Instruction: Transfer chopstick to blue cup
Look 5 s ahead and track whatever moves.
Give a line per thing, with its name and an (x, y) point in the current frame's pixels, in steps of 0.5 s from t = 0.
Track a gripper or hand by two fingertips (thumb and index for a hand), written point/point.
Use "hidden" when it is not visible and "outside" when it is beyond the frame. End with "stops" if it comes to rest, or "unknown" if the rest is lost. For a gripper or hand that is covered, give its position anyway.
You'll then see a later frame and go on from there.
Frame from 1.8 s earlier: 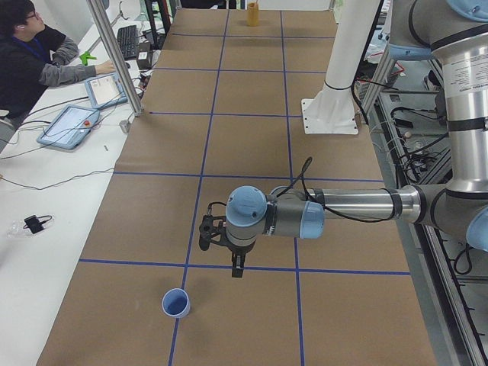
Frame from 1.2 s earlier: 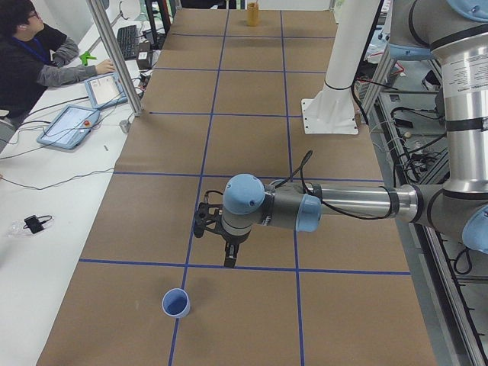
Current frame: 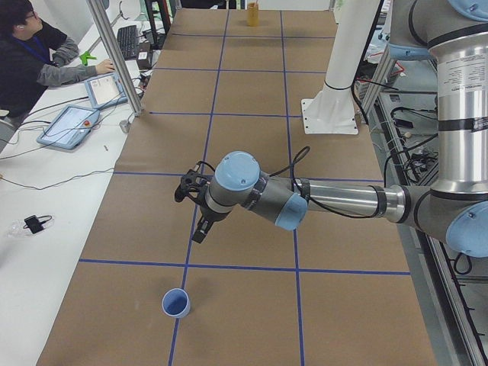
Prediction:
blue cup: (176, 303) (176, 303) (176, 303) (176, 303) (176, 303) (176, 303) (177, 301) (175, 284) (176, 242) (192, 197) (209, 152)
left gripper: (196, 242)/(197, 238) (171, 268)/(173, 264) (159, 290)/(163, 285) (162, 299)/(165, 295) (169, 299)/(172, 295) (175, 300)/(179, 296) (174, 296)/(178, 292) (171, 279)/(175, 275) (172, 237)/(176, 233) (191, 191)/(193, 187) (209, 144)/(210, 141)
hand on the right: (111, 61)/(117, 66) (111, 61)/(117, 65) (88, 50)/(94, 54) (67, 45)/(72, 48) (60, 50)/(61, 53) (53, 56)/(51, 58) (55, 58)/(52, 60) stops

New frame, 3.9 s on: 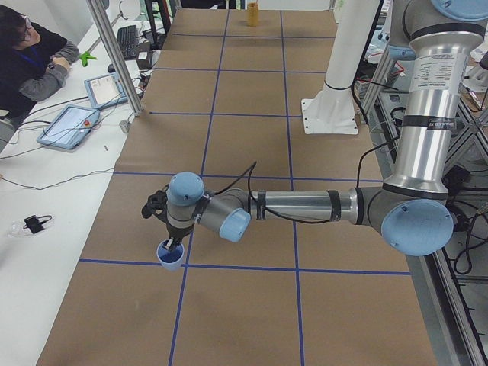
blue cup: (171, 255) (188, 210) (205, 165) (221, 120) (232, 109) (240, 104) (245, 104) stops
left gripper: (167, 250)/(171, 246) (185, 204)/(188, 200) (204, 158)/(206, 154) (222, 111)/(223, 108) (232, 100)/(233, 97) (240, 95)/(240, 92) (245, 95)/(246, 92) (247, 95)/(248, 92) (238, 101)/(239, 97) (221, 110)/(223, 106) (198, 161)/(202, 157)

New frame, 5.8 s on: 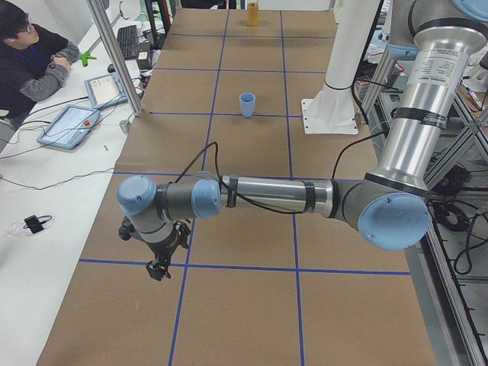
left gripper: (155, 279)/(166, 276) (193, 310)/(199, 306) (220, 331)/(223, 327) (226, 333)/(229, 328) (232, 335)/(234, 330) (234, 336)/(236, 331) (233, 336)/(236, 331) stops

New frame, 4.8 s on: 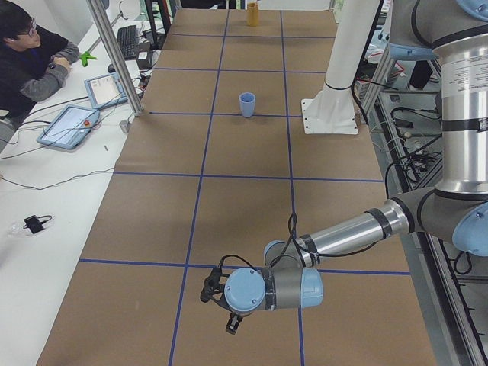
left gripper: (230, 334)/(233, 329) (230, 334)/(233, 329) (230, 334)/(233, 329) (230, 334)/(233, 330) (231, 335)/(233, 330) (232, 335)/(234, 331) (231, 335)/(233, 330) (228, 328)/(231, 323) (224, 311)/(226, 306) (221, 296)/(223, 292) (219, 284)/(222, 279)
hand on the right: (56, 58)/(52, 59) (56, 58)/(52, 59) (56, 58)/(52, 59) (56, 58)/(52, 59) (56, 58)/(52, 59) (56, 58)/(52, 59) (56, 58)/(52, 59) (56, 58)/(52, 59) (56, 58)/(52, 59) (58, 58)/(57, 60) (63, 60)/(68, 62)

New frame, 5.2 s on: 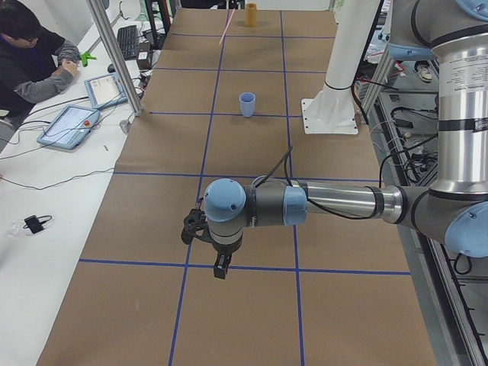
pink chopstick: (227, 25) (232, 43) (240, 57) (241, 65) (242, 71) (248, 73) (253, 77) (258, 84) (262, 91) (266, 96) (270, 98)
right gripper: (233, 8)/(236, 8) (238, 25)/(241, 25) (244, 38)/(247, 38) (246, 45)/(249, 45) (248, 51)/(251, 51) (253, 53)/(256, 53) (257, 56)/(261, 56) (255, 56)/(264, 58) (252, 56)/(267, 59) (246, 49)/(261, 52) (236, 34)/(244, 35)
hand on the right: (66, 60)/(73, 63) (73, 54)/(81, 57) (88, 39)/(93, 43) (94, 38)/(98, 43) (95, 44)/(97, 48) (72, 61)/(75, 66) (55, 75)/(58, 81) (57, 75)/(60, 81) (58, 76)/(62, 82) (62, 73)/(66, 80) (68, 67)/(72, 73)
hand on the left: (56, 71)/(53, 75) outside (43, 50)/(48, 55) (46, 49)/(52, 54) (48, 48)/(55, 53) (40, 52)/(47, 50) (35, 52)/(43, 47) (43, 43)/(51, 41) (51, 35)/(58, 35) (57, 39)/(63, 41) (61, 58)/(63, 62)

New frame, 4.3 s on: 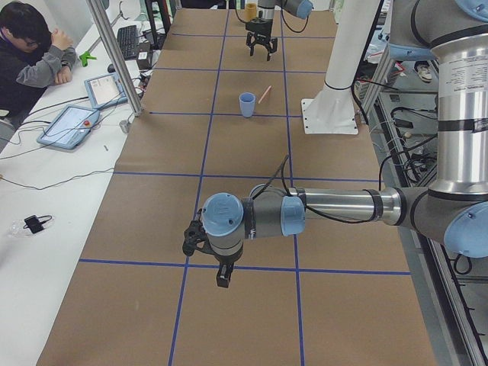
pink chopstick: (265, 95) (268, 97) (272, 99) (274, 100) (274, 100) (274, 100) (274, 100) (274, 100) (270, 98) (262, 94) (254, 90)
reacher tool with green handle: (104, 34) (104, 34) (104, 34) (104, 34) (103, 33) (102, 31) (80, 19) (121, 41) (145, 56) (153, 64) (160, 72)
left gripper: (223, 287)/(224, 282) (222, 287)/(224, 281) (221, 286)/(223, 280) (220, 284)/(222, 278) (219, 282)/(221, 276) (220, 281)/(223, 275) stops
right gripper: (251, 56)/(268, 60) (240, 41)/(252, 43) (230, 26)/(235, 26) outside outside outside outside outside outside outside outside
hand on the right: (59, 76)/(63, 82) (65, 70)/(69, 76) (71, 64)/(76, 70) (78, 59)/(83, 65) (83, 55)/(88, 60) (84, 51)/(91, 56) (74, 49)/(80, 54) (77, 57)/(83, 61) (81, 61)/(88, 65) (86, 61)/(94, 66) (91, 62)/(100, 68)
hand on the left: (56, 30)/(63, 31) (59, 49)/(63, 52) (63, 68)/(63, 73) (55, 75)/(52, 80) (45, 72)/(40, 75) (48, 69)/(44, 73) (45, 72)/(40, 75) outside outside outside outside

